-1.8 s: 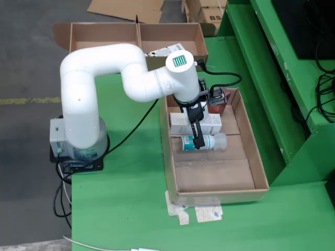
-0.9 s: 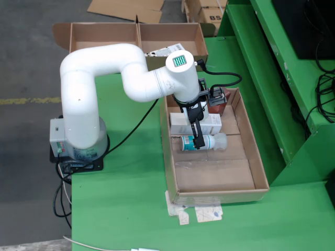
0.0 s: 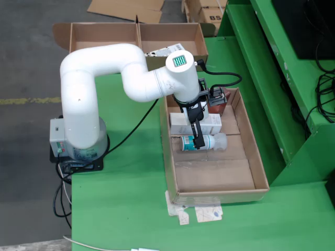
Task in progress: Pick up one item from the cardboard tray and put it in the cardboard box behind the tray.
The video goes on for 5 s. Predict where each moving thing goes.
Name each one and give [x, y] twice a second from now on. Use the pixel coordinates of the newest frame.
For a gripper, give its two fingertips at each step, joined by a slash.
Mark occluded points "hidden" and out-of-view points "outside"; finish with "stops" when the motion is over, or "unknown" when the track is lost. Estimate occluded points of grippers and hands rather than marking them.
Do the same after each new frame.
gripper: [198, 148]/[192, 113] [198, 148]/[192, 113] [198, 148]/[192, 113] [198, 147]/[192, 112] [196, 142]/[190, 107] [194, 136]/[189, 101] [192, 125]/[187, 91] [191, 119]/[185, 84] [192, 114]/[186, 80] [197, 113]/[192, 79] [204, 111]/[198, 77]

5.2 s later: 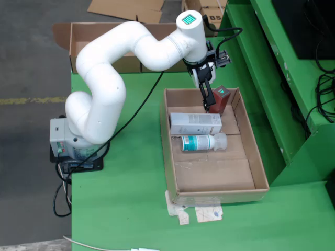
gripper: [207, 110]/[200, 76] [208, 111]/[203, 78] [210, 113]/[205, 80] [211, 115]/[206, 83] [209, 118]/[205, 85] [207, 120]/[203, 88] [205, 122]/[201, 90] [203, 125]/[198, 93] [203, 127]/[198, 95] [203, 128]/[198, 97] [203, 131]/[198, 100]

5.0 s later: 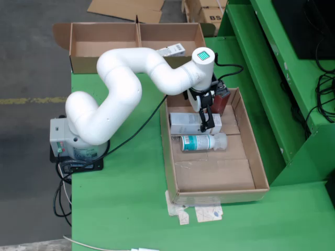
gripper: [203, 131]/[198, 100] [203, 134]/[198, 102] [203, 137]/[198, 105] [203, 137]/[198, 105] [203, 136]/[198, 104] [203, 135]/[198, 104] [203, 134]/[198, 102] [203, 132]/[198, 101] [203, 134]/[198, 102] [204, 136]/[199, 105] [205, 139]/[200, 108]

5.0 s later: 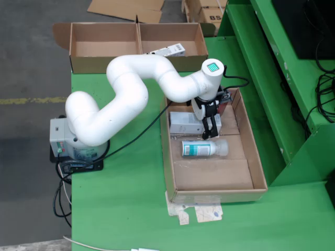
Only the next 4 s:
white rectangular carton: [195, 123] [195, 123] [195, 123] [194, 123] [194, 123] [194, 123] [195, 122] [195, 118] [189, 120]
dark red carton: [218, 101] [218, 101] [218, 101] [218, 101] [218, 101] [218, 101] [218, 101] [217, 101] [210, 99]
gripper: [205, 139]/[200, 108] [203, 137]/[199, 110] [201, 136]/[199, 112] [200, 135]/[198, 115] [199, 134]/[197, 116] [199, 134]/[197, 116] [200, 133]/[198, 114] [201, 129]/[198, 110] [195, 131]/[193, 112]

